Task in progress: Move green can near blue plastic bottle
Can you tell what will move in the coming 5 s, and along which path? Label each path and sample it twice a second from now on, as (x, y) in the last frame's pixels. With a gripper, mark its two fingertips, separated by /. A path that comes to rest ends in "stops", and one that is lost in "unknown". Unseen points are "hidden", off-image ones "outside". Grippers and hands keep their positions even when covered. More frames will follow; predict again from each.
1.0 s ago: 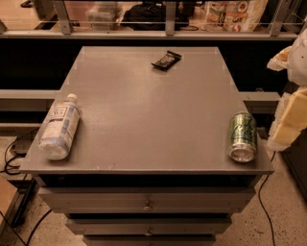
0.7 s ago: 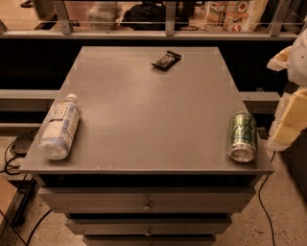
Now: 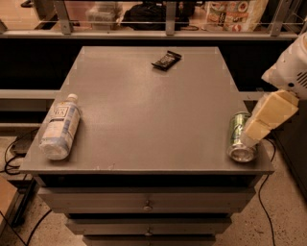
green can: (242, 136) (242, 136) (242, 136) (242, 138) (241, 139) (239, 132) (236, 125) (227, 126) (226, 132) (192, 123) (149, 120)
robot gripper: (245, 143)/(250, 103) (242, 144)/(248, 107) (236, 145)/(240, 114) (229, 148)/(234, 123) (223, 152)/(227, 132) (220, 147)/(224, 129) (216, 142)/(220, 126) (210, 126)/(213, 114) (209, 126)/(212, 115) (177, 117)/(179, 105) (136, 112)/(139, 101)

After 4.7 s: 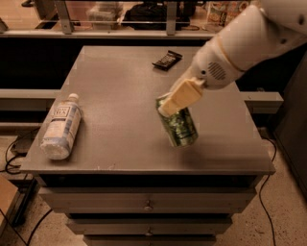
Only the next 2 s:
green can: (177, 120) (136, 120) (107, 122) (92, 123) (88, 124)
robot gripper: (162, 113)/(165, 102) (122, 112)/(126, 100) (94, 111)/(99, 100) (78, 112)/(83, 100) (75, 111)/(81, 99)

